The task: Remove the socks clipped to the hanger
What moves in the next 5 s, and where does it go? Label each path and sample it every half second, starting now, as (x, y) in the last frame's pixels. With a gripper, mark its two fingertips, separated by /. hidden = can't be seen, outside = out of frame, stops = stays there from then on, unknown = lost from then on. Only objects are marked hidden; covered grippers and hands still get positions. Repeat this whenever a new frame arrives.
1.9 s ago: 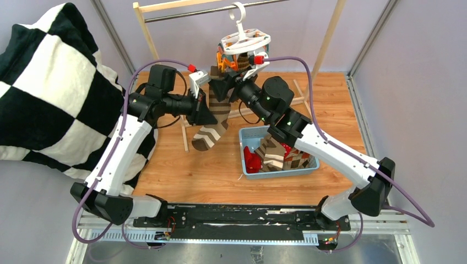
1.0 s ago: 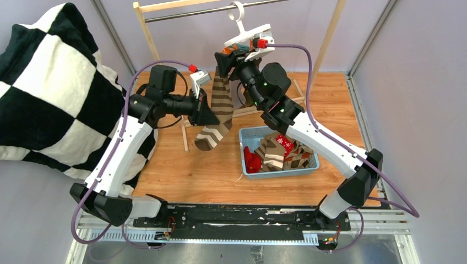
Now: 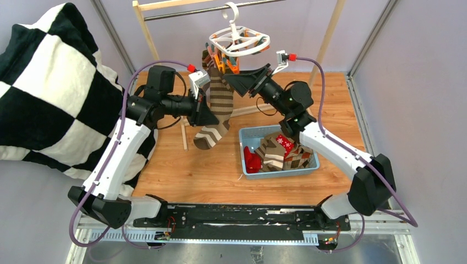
white round clip hanger: (237, 41) (241, 41) (239, 41) (241, 40) (240, 41) (242, 40) (240, 39) (237, 37) (232, 41) (231, 41) (227, 42)
brown striped sock: (217, 109) (216, 109) (217, 111) (224, 111) (228, 112) (227, 112) (225, 113) (223, 114) (221, 113) (216, 113) (205, 112)
grey sock with striped cuff: (218, 80) (227, 82) (217, 80) (219, 80) (221, 80) (220, 80) (216, 79) (213, 79) (206, 80) stops
olive green sock: (235, 76) (244, 74) (237, 76) (237, 75) (237, 76) (234, 76) (232, 76) (228, 76) (221, 77) (228, 79) (226, 76)
robot's left gripper: (219, 121)/(219, 121) (218, 122)/(218, 122) (220, 123)/(220, 124) (228, 124)/(228, 125) (234, 125)/(234, 126) (232, 124)/(233, 124) (230, 127)/(230, 127) (228, 128)/(228, 128) (227, 129)/(228, 129) (222, 130)/(223, 130) (210, 124)/(210, 124)
robot's right gripper: (225, 75)/(232, 72) (235, 95)/(239, 94) (233, 87)/(245, 80) (224, 100)/(239, 93) (231, 80)/(232, 80) (250, 79)/(252, 78) (224, 74)/(246, 65) (217, 59)/(230, 55) (232, 61)/(251, 56) (264, 77)/(279, 76) (238, 83)/(250, 81)

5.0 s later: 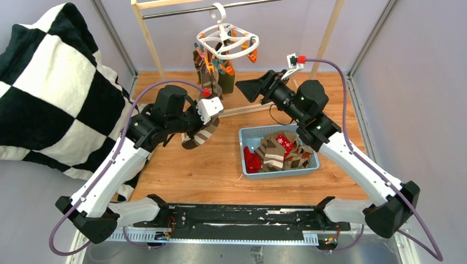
brown striped sock: (204, 112) (206, 112) (214, 115) (215, 117) stops
olive green sock: (225, 76) (223, 80) (221, 80) (221, 81) (221, 81) (222, 83) stops
robot's left gripper: (209, 124)/(209, 124) (211, 125)/(211, 125) (218, 134)/(218, 134) stops
robot's right gripper: (237, 82)/(249, 80) (229, 75)/(232, 78) (227, 64)/(220, 67) (222, 63)/(213, 66) (218, 66)/(213, 71) (217, 70)/(210, 74) (219, 75)/(211, 78) (220, 73)/(211, 76) (217, 67)/(207, 70) (210, 66)/(206, 67) (210, 63)/(206, 64)

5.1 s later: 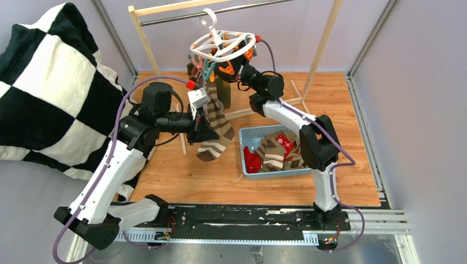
brown striped sock: (216, 121) (216, 119) (216, 110) (217, 106) (217, 108) (216, 109) (216, 111) stops
olive green sock: (223, 87) (217, 82) (219, 81) (219, 81) (221, 81) (225, 83) (225, 83) (218, 83) (219, 83) (219, 84) (212, 83)
robot's left gripper: (219, 136)/(220, 136) (212, 127)/(213, 128) (208, 109)/(220, 122) (215, 96)/(223, 102) (217, 96)/(217, 96) (217, 98)/(217, 98) (219, 102)/(219, 102) stops
robot's right gripper: (208, 64)/(208, 64) (209, 65)/(209, 65) (211, 65)/(210, 65) (210, 65)/(210, 65) (211, 68)/(210, 70) (212, 67)/(208, 69) (211, 67)/(208, 69) (214, 68)/(214, 69) (210, 75)/(208, 74) (206, 71)/(201, 71) (201, 73)/(197, 74)

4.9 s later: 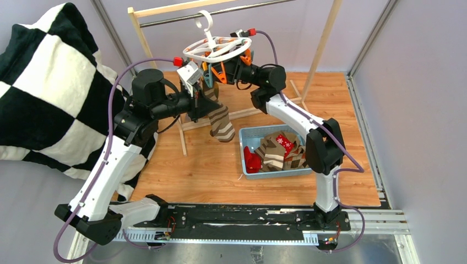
brown striped sock: (218, 113) (218, 114) (217, 114) (212, 128) (209, 138) (212, 140) (214, 142) (220, 143) (248, 141) (272, 146) (273, 151)
robot's left gripper: (220, 105)/(220, 105) (219, 105)/(219, 105) (218, 107)/(218, 107) (217, 110)/(217, 110) (209, 130)/(209, 130) (208, 135)/(208, 135) (215, 134)/(215, 134) (214, 130)/(219, 136) (192, 122)/(206, 133) (185, 128)/(199, 140) (182, 127)/(196, 138)
robot's right gripper: (204, 72)/(198, 72) (201, 71)/(197, 72) (200, 66)/(195, 68) (198, 65)/(197, 65) (209, 80)/(204, 85) (236, 113)/(245, 110) (222, 158)/(227, 132) (212, 141)/(212, 140) (248, 128)/(248, 128) (268, 144)/(268, 144) (276, 144)/(292, 147)

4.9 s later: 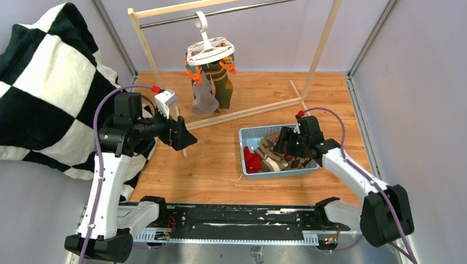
white round clip hanger: (210, 50) (207, 51) (208, 51) (207, 51) (206, 51) (202, 51) (207, 51) (216, 50) (216, 62) stops
grey sock with striped cuff: (204, 93) (201, 91) (203, 90) (203, 90) (202, 89) (196, 97) (197, 105) (200, 115) (205, 118) (204, 122) (204, 124)
olive green sock: (220, 86) (219, 86) (222, 85) (222, 84) (222, 84) (222, 85) (218, 89) (189, 108) (187, 112) (185, 104) (185, 105)
wooden drying rack: (235, 75) (235, 75) (235, 75) (235, 75) (235, 75) (235, 75) (235, 75) (234, 77) (231, 83) stops
robot's left gripper: (183, 128)/(197, 139) (181, 127)/(195, 137) (172, 123)/(187, 131) (167, 122)/(181, 129) (168, 123)/(181, 130) (168, 123)/(180, 129) (166, 119)/(180, 126) (168, 116)/(181, 124) (179, 118)/(189, 129) (186, 118)/(194, 129) (192, 121)/(196, 134)
robot's right gripper: (275, 148)/(289, 151) (272, 142)/(274, 142) (249, 124)/(266, 120) (192, 107)/(210, 93) (190, 89)/(196, 85) (195, 91)/(195, 91) (183, 113)/(183, 113) (197, 129)/(197, 128) (206, 128)/(206, 127) (203, 123)/(203, 122) (203, 127)/(202, 126)

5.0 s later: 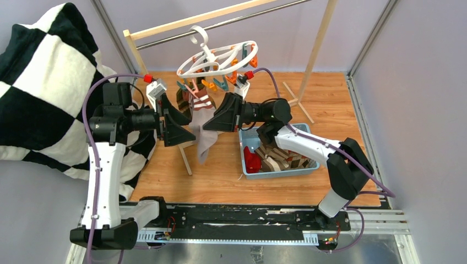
grey sock with striped cuff: (204, 125) (199, 130) (196, 122) (196, 122) (196, 123) (196, 125) stops
robot's left gripper: (192, 122)/(196, 136) (193, 124)/(196, 135) (191, 130)/(191, 130) stops
robot's right gripper: (203, 127)/(202, 126) (197, 135)/(195, 134) (206, 123)/(210, 113) (196, 126)/(211, 112) (177, 106)/(194, 92) (178, 94)/(193, 83) (181, 84)/(187, 80) (176, 102)/(189, 91) (184, 96)/(195, 86) (177, 103)/(193, 91) (174, 89)/(191, 78)

